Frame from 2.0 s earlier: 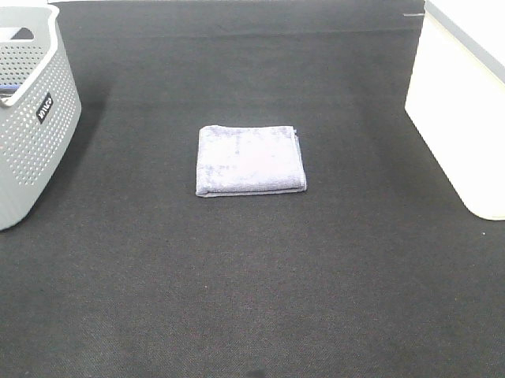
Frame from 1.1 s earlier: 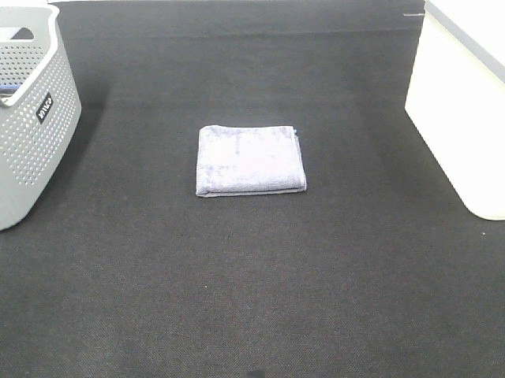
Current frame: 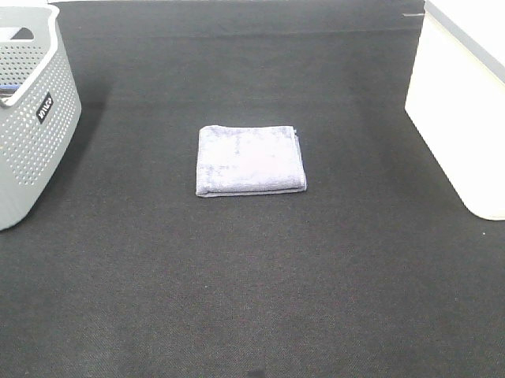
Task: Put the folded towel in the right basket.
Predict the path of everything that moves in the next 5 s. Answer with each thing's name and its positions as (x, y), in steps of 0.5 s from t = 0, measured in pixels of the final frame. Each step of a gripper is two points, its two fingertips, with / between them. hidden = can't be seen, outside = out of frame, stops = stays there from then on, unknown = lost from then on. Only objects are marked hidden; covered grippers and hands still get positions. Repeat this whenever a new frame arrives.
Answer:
black robot gripper: outside outside outside outside outside outside outside (383, 44)/(434, 47) (334, 94)/(376, 101) (285, 144)/(318, 155) (275, 151)/(297, 157)

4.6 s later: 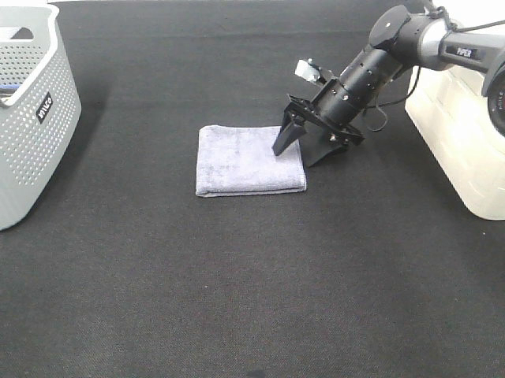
folded lavender towel: (250, 161) (251, 157) (257, 139) (282, 50) hidden hidden hidden hidden hidden hidden hidden
black robot gripper: (275, 154)/(307, 165) (275, 150)/(295, 155) (279, 129)/(287, 129) (297, 21)/(304, 24) outside outside outside outside outside outside outside

